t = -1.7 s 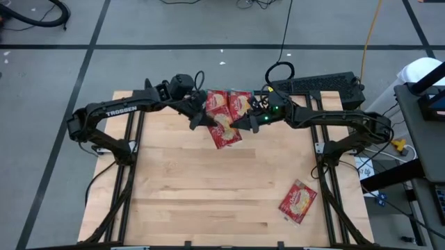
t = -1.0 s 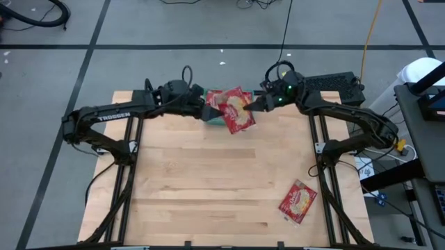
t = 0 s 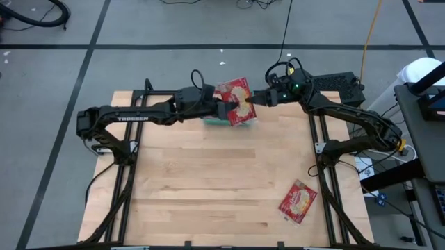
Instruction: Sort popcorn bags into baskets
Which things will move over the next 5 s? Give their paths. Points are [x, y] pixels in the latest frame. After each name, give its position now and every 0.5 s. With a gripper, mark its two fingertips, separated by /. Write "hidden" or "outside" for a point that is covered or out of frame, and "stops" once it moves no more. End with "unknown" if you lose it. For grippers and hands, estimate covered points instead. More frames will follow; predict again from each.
red popcorn bag: [237, 101] [222, 90] [208, 89] [213, 98] [214, 101] stops
robot's left gripper: [238, 104]/[238, 105] [227, 95]/[227, 95] [207, 90]/[207, 91] [213, 100]/[214, 100] [214, 102]/[215, 103] [210, 98]/[214, 101] [210, 83]/[215, 89] [220, 100]/[221, 102] [212, 99]/[213, 99] [211, 97]/[212, 98] [208, 112]/[208, 113]
robot's right gripper: [246, 99]/[246, 99] [248, 96]/[249, 96] [250, 95]/[253, 96] [251, 91]/[254, 92] [251, 93]/[253, 94] [254, 90]/[256, 91] [255, 90]/[258, 91] [256, 90]/[258, 90] [256, 88]/[259, 89] [252, 95]/[255, 96] [275, 139]/[279, 139]

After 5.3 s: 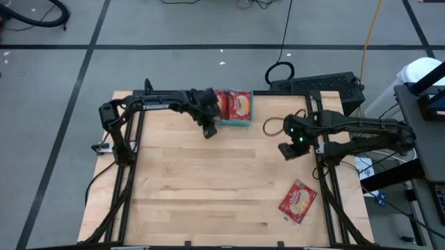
red popcorn bag: [298, 202] [298, 202] [295, 203] [288, 199] [280, 190] [274, 193] [273, 193] [273, 193] [262, 187] [254, 183] [253, 183]
robot's left gripper: [214, 129]/[214, 130] [217, 141]/[217, 142] [227, 163]/[228, 164] [246, 165]/[246, 166] [250, 162]/[251, 163] [243, 160]/[244, 161] [253, 187]/[253, 188] [263, 194]/[263, 195] [250, 175]/[250, 176] [250, 170]/[250, 171] [245, 182]/[246, 182]
robot's right gripper: [286, 158]/[291, 157] [298, 179]/[302, 176] [296, 192]/[300, 189] [275, 179]/[278, 178] [284, 180]/[286, 178] [273, 177]/[276, 176] [272, 180]/[275, 179] [283, 180]/[285, 178] [278, 177]/[281, 175] [268, 173]/[271, 172] [263, 184]/[268, 182]

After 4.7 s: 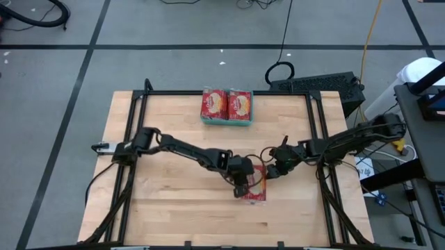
red popcorn bag: [254, 183] [252, 183] [251, 183] [245, 162] [246, 135] [245, 112] [237, 101] [236, 88] [236, 75] [235, 68] [240, 73]
robot's left gripper: [248, 180]/[248, 181] [246, 181]/[246, 182] [244, 183]/[244, 184] [233, 151]/[234, 152] [234, 118]/[240, 121] [235, 104]/[238, 106] [236, 100]/[236, 100] [235, 76]/[235, 76] [237, 77]/[237, 77] [233, 69]/[233, 69] [238, 74]/[239, 74]
robot's right gripper: [265, 178]/[269, 177] [258, 184]/[263, 182] [257, 181]/[257, 181] [254, 162]/[254, 162] [255, 136]/[255, 136] [254, 113]/[254, 113] [247, 104]/[247, 104] [252, 79]/[254, 80] [248, 76]/[248, 77] [254, 74]/[253, 75] [248, 70]/[247, 71]

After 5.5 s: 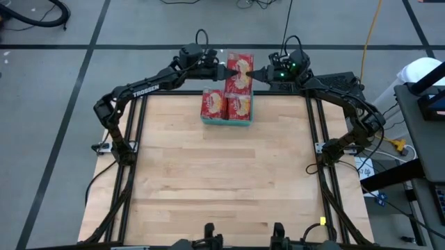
red popcorn bag: [239, 74] [244, 87] [245, 96] [241, 100] [240, 103] stops
robot's left gripper: [235, 72]/[238, 72] [214, 72]/[220, 72] [211, 79]/[217, 80] [213, 82]/[220, 83] [213, 82]/[219, 83] [213, 81]/[219, 83] [213, 82]/[219, 83] [216, 83]/[221, 85] [218, 87]/[222, 88] [205, 77]/[208, 81] [198, 87]/[199, 90]
robot's right gripper: [247, 73]/[247, 73] [252, 86]/[252, 86] [245, 93]/[245, 93] [245, 97]/[245, 98] [246, 100]/[247, 101] [251, 96]/[254, 98] [244, 86]/[245, 86] [241, 97]/[241, 97] [241, 98]/[242, 97] [241, 87]/[241, 86] [246, 96]/[246, 96]

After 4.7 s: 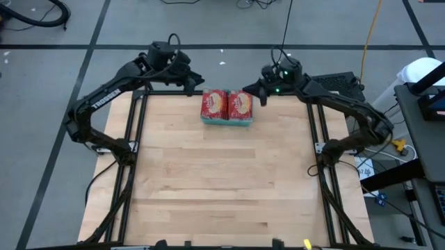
robot's left gripper: [202, 77]/[204, 81] [198, 98]/[198, 99] [198, 120]/[198, 120] [196, 126]/[196, 127] [202, 134]/[202, 134] [200, 138]/[200, 138] [189, 141]/[189, 141] [184, 143]/[184, 143] stops
robot's right gripper: [243, 89]/[243, 89] [248, 104]/[248, 104] [248, 123]/[248, 123] [254, 130]/[254, 130] [258, 135]/[258, 135] [267, 141]/[267, 141] [271, 142]/[271, 142] [271, 143]/[271, 143] [273, 142]/[273, 142] [279, 145]/[279, 145] [278, 147]/[278, 147]

